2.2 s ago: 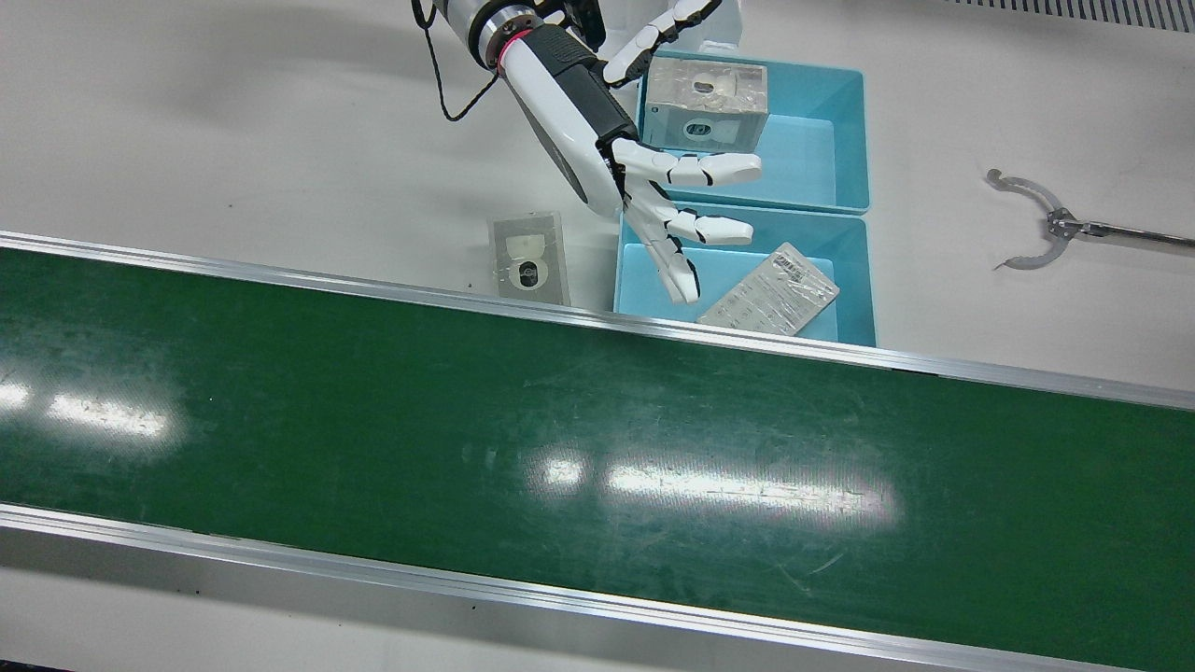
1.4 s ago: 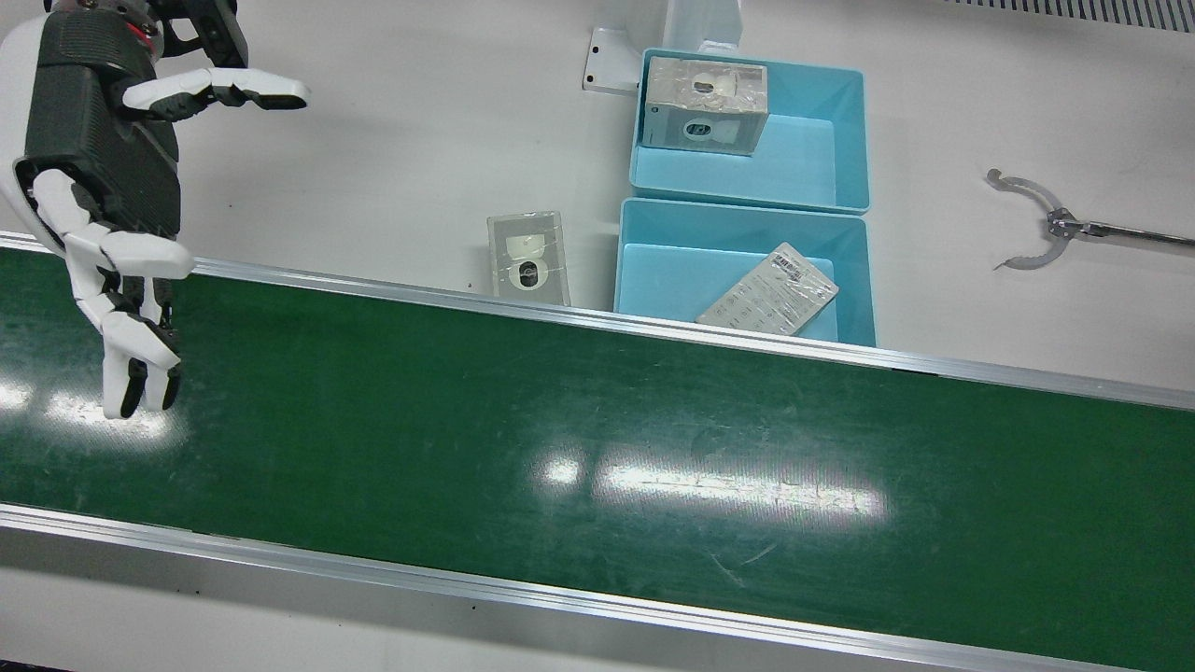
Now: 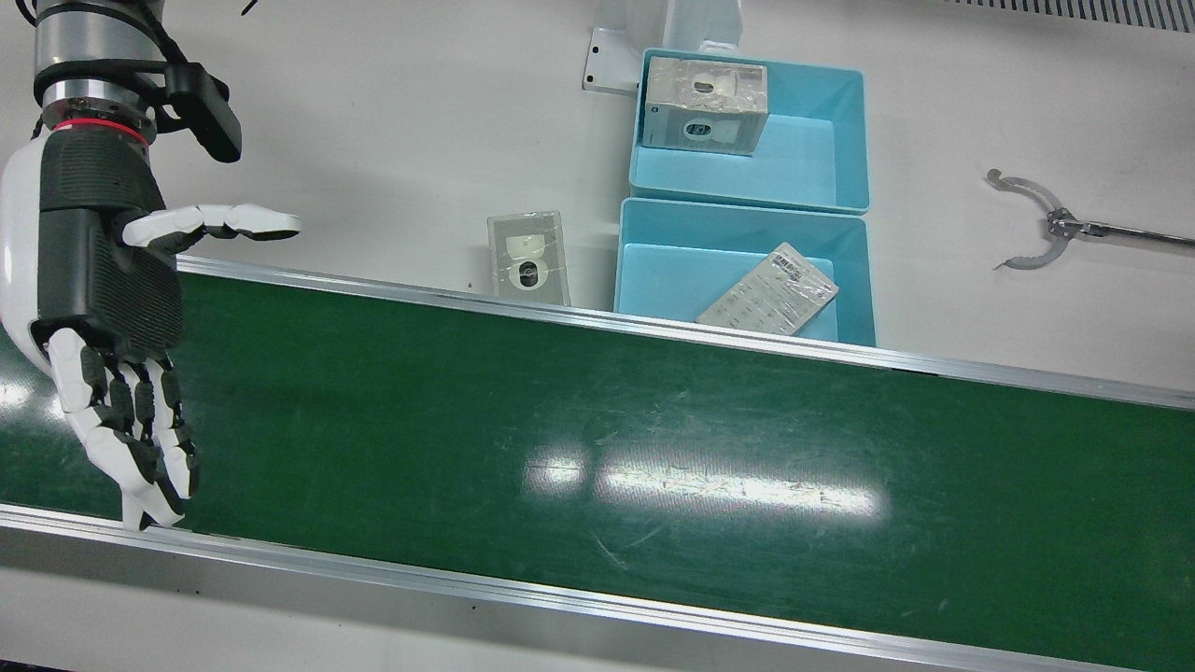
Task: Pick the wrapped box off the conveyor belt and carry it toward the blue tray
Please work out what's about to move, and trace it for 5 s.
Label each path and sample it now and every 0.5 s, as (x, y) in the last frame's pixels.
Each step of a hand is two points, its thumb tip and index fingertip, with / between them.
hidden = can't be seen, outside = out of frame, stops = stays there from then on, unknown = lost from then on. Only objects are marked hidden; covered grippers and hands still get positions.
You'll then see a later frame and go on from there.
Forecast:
white plastic-wrapped box: hidden hidden hidden (1189, 535) (1179, 527) (1168, 520) (1150, 513) (1118, 506) (1085, 499) (1041, 493) (998, 488)
five-fingered robot hand: (299, 228)/(153, 485) (304, 229)/(165, 484) (309, 231)/(177, 482) (318, 239)/(196, 487) (336, 259)/(223, 502) (353, 279)/(251, 517) (377, 288)/(283, 523) (411, 280)/(323, 514) (416, 276)/(334, 503) (425, 281)/(348, 502) (435, 285)/(363, 502)

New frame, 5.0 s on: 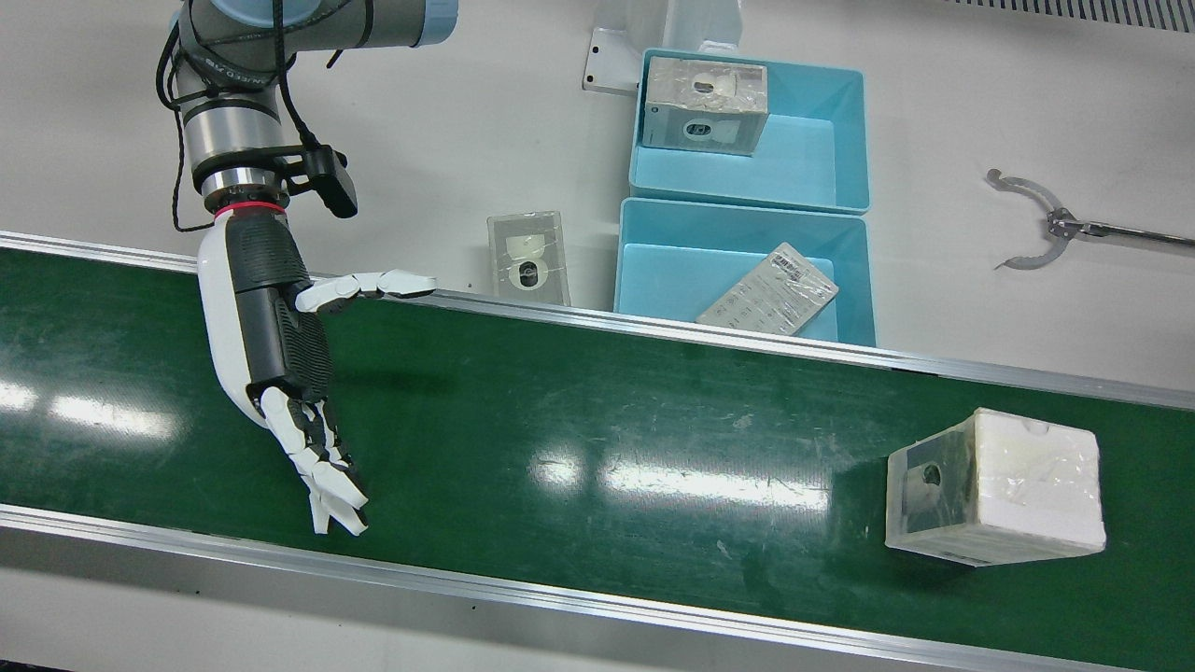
white plastic-wrapped box: (995, 487) (949, 481) (904, 475) (858, 469) (810, 461) (767, 456) (719, 448) (672, 441) (624, 435) (576, 428) (527, 421)
five-fingered robot hand: (435, 286)/(364, 502) (435, 287)/(365, 498) (435, 288)/(365, 495) (435, 289)/(366, 491) (415, 273)/(339, 493) (411, 273)/(333, 491) (418, 268)/(298, 521) (423, 267)/(298, 515) (426, 267)/(309, 497) (437, 271)/(333, 491) (450, 274)/(358, 486)

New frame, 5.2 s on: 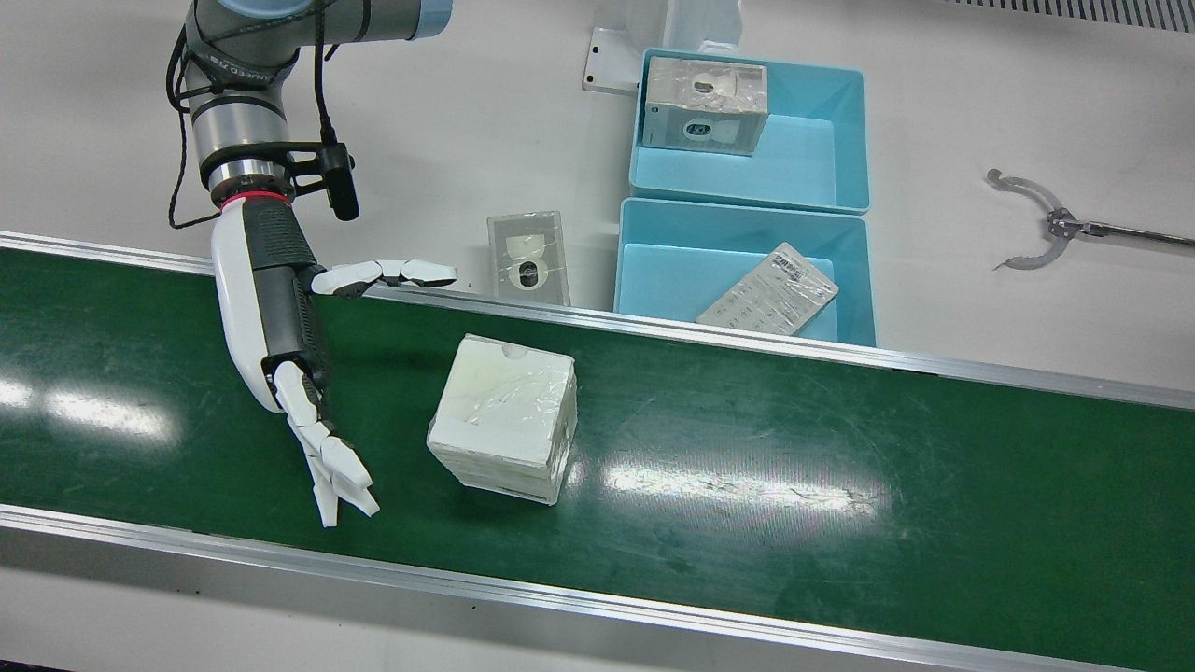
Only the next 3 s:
white plastic-wrapped box: (504, 418) (473, 407) (443, 397) (437, 353) (470, 256) (503, 160) (663, 104)
five-fingered robot hand: (456, 276)/(370, 483) (445, 286)/(384, 465) (434, 296)/(398, 446) (434, 266)/(423, 407) (452, 172)/(464, 333) (470, 78)/(505, 260) (627, 27)/(665, 160)

